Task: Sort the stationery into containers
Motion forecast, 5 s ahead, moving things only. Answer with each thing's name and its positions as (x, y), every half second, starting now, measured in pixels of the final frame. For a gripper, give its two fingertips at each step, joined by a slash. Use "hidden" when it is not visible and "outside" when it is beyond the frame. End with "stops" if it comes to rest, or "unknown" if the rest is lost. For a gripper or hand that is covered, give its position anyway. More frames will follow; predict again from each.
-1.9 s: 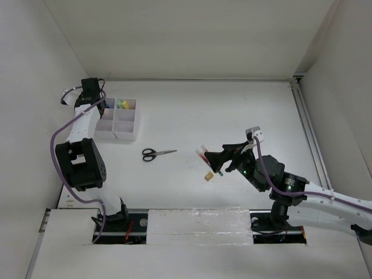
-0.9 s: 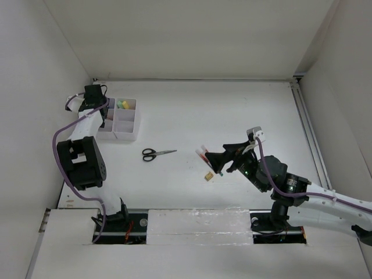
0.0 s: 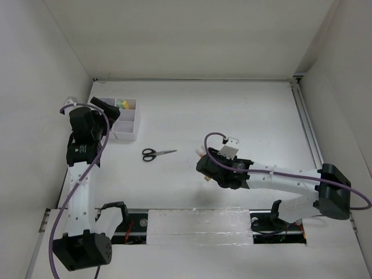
yellow eraser: (209, 176) hidden hidden hidden hidden hidden (167, 142) (159, 146) (155, 147) (156, 141) (157, 138)
robot's left gripper: (103, 125)/(116, 108) (115, 136)/(133, 125) (115, 136)/(134, 126) (116, 136)/(134, 126) (117, 135)/(135, 126) (119, 135)/(137, 126) (144, 139)/(156, 137) (153, 139)/(159, 141) (156, 141)/(159, 142) (156, 139)/(158, 141) (156, 138)/(157, 138)
robot's right gripper: (205, 163)/(219, 167) (202, 173)/(213, 177) (201, 173)/(210, 177) (202, 174)/(213, 179) (206, 175)/(215, 180) (209, 177)/(211, 178) (169, 149)/(170, 148) (156, 149)/(157, 148) (154, 149)/(155, 148) (155, 144)/(155, 142) (155, 142)/(155, 141)

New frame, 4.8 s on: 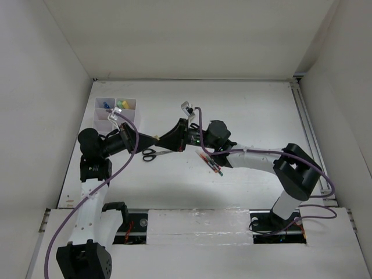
yellow eraser: (156, 139) (157, 138) (157, 138) (149, 126) hidden hidden (124, 117) hidden hidden hidden hidden
robot's left gripper: (156, 138)/(157, 139) (155, 136)/(156, 137) (155, 133)/(155, 133) (145, 122)/(146, 122) (117, 110)/(118, 108) (117, 115)/(118, 113) (120, 114)/(121, 113) (118, 117)/(124, 106) (105, 111)/(117, 93) (91, 134)/(108, 117) (85, 135)/(102, 117)
robot's right gripper: (155, 142)/(155, 141) (154, 142)/(154, 141) (155, 145)/(154, 141) (162, 155)/(163, 148) (177, 153)/(181, 146) (190, 154)/(196, 148) (194, 155)/(200, 148) (193, 156)/(200, 149) (167, 143)/(185, 142) (156, 149)/(172, 155) (152, 155)/(166, 160)

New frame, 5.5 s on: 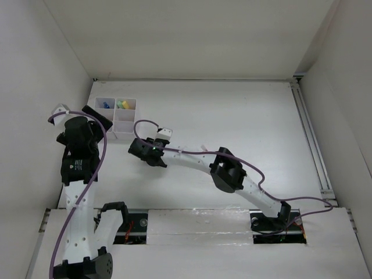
black-handled scissors: hidden hidden hidden hidden (171, 154) (169, 155) (157, 150) (151, 148) (137, 138) (109, 121) (101, 120)
robot's left gripper: (86, 135)/(103, 117) (87, 135)/(104, 117) (87, 134)/(104, 117) (88, 134)/(105, 117) (121, 136)/(138, 126) (142, 140)/(155, 134) (148, 139)/(157, 135) (154, 137)/(154, 137) (138, 129)/(138, 129) (93, 114)/(93, 113) (87, 117)/(87, 116)
robot's right gripper: (151, 156)/(164, 160) (154, 157)/(167, 159) (160, 157)/(171, 158) (169, 155)/(170, 155) (184, 161)/(184, 161) (177, 157)/(177, 157) (164, 151)/(164, 151) (160, 151)/(160, 151) (164, 148)/(184, 139) (189, 154)/(209, 146) (191, 162)/(209, 152)

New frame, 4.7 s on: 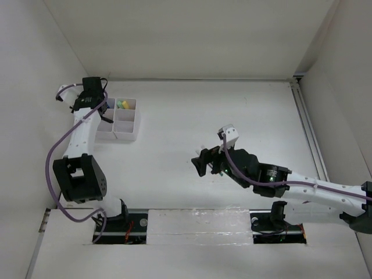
black-handled scissors: (102, 117) (100, 122) (97, 121) (99, 126) (103, 129) (103, 129) (103, 129) hidden hidden hidden hidden
red pen: (212, 158) (212, 158) (212, 158) (212, 158) (212, 158) (212, 158) (212, 158) (212, 158) (213, 156) (218, 151) (182, 135)
robot's left gripper: (89, 113)/(89, 112) (87, 118)/(87, 117) (83, 117)/(83, 117) (87, 120)/(88, 119) (85, 126)/(91, 108) (87, 104)/(100, 84) (96, 134)/(112, 118) (102, 132)/(119, 118) (103, 132)/(121, 118) (109, 129)/(127, 118) (150, 131)/(158, 126)
robot's right gripper: (192, 159)/(211, 150) (191, 163)/(208, 152) (189, 165)/(206, 153) (189, 166)/(206, 153) (188, 165)/(206, 152) (199, 155)/(216, 146) (211, 158)/(219, 155) (214, 161)/(219, 159) (215, 158)/(220, 157) (220, 155)/(220, 155) (188, 138)/(188, 138)

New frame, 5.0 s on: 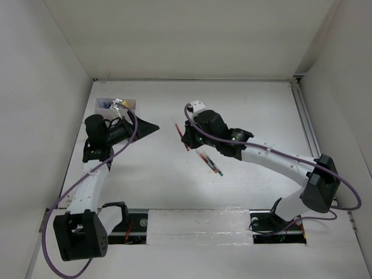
red pen: (181, 135) (159, 139) (150, 134) (123, 119) (109, 116) (113, 120) (115, 121) (117, 123) (123, 128) (120, 132) (120, 132)
robot's left gripper: (151, 130)/(158, 126) (153, 130)/(158, 129) (154, 129)/(155, 129) (116, 103)/(117, 102) (102, 111)/(102, 110) (107, 118)/(108, 116) (109, 117)/(110, 116) (109, 119)/(113, 114) (107, 115)/(115, 101) (100, 111)/(111, 94) (99, 109)/(114, 94)
robot's right gripper: (183, 138)/(184, 138) (155, 142)/(156, 142) (148, 147)/(165, 137) (179, 146)/(197, 137) (193, 151)/(211, 142) (200, 149)/(218, 141) (201, 148)/(219, 140) (202, 148)/(219, 141) (200, 151)/(218, 144) (204, 158)/(221, 151) (211, 158)/(223, 154)

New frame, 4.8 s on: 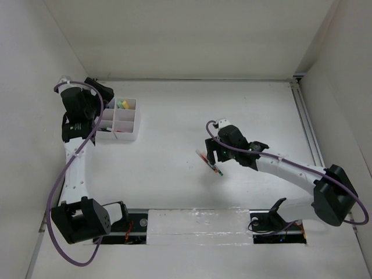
green pen: (213, 164) (213, 164) (215, 162) (217, 159) (218, 152) (171, 133) (160, 133) (149, 133) (130, 123) (116, 117) (114, 119)
robot's left gripper: (98, 106)/(111, 89) (101, 120)/(118, 107) (105, 120)/(121, 108) (105, 120)/(122, 108) (121, 121)/(136, 112) (136, 120)/(146, 115) (140, 119)/(147, 116) (144, 118)/(144, 118) (127, 112)/(128, 111) (102, 109)/(103, 108) (101, 114)/(101, 112)
robot's right gripper: (208, 157)/(222, 152) (213, 161)/(222, 158) (214, 162)/(221, 160) (217, 162)/(219, 161) (221, 153)/(222, 153) (169, 134)/(170, 133) (153, 132)/(154, 132) (146, 135)/(147, 134) (156, 139)/(172, 133) (180, 152)/(196, 145) (185, 157)/(201, 150)

